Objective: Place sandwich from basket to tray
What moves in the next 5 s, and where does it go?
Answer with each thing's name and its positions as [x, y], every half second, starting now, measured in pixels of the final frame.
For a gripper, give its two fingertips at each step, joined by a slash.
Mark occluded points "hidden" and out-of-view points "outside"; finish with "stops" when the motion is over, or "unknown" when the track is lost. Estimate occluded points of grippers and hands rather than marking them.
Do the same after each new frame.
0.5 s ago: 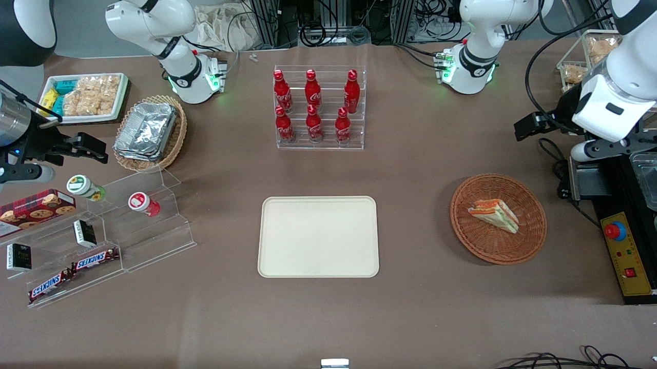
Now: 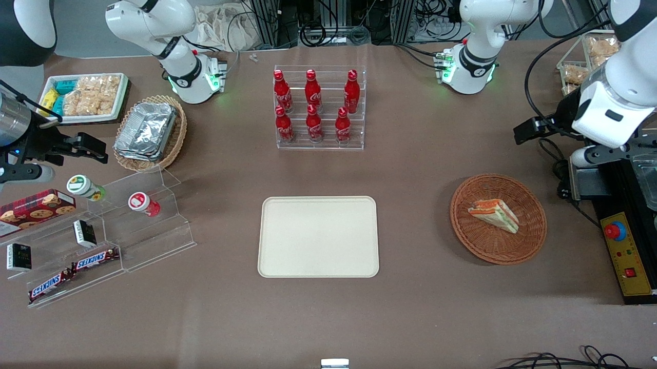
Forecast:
triangular sandwich: [496, 214] [496, 214] [496, 214] [496, 214] [497, 214] [487, 212] [453, 206] [413, 209] [380, 218] [368, 225] [366, 228]
gripper: [519, 147]/[558, 138] [507, 182]/[534, 162] [499, 202]/[518, 178] [490, 218]/[502, 194] [492, 224]/[503, 201] [505, 220]/[508, 211] [475, 211]/[479, 206] [405, 201]/[410, 199] [370, 210]/[375, 209] [365, 221]/[371, 221] [357, 224]/[378, 224]

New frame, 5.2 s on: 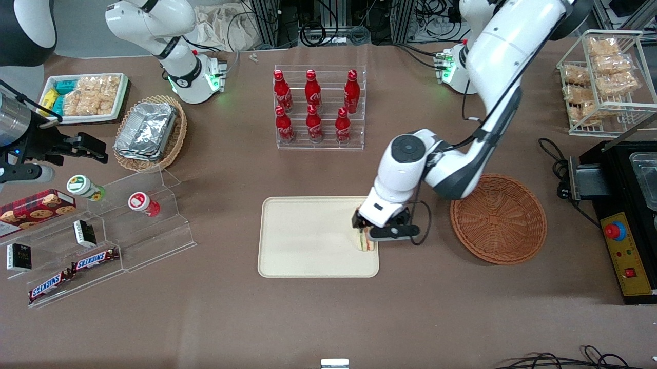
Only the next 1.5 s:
gripper: [362, 236]/[391, 233] [413, 226]/[445, 218] [481, 184]/[516, 176] [522, 143]/[559, 135]

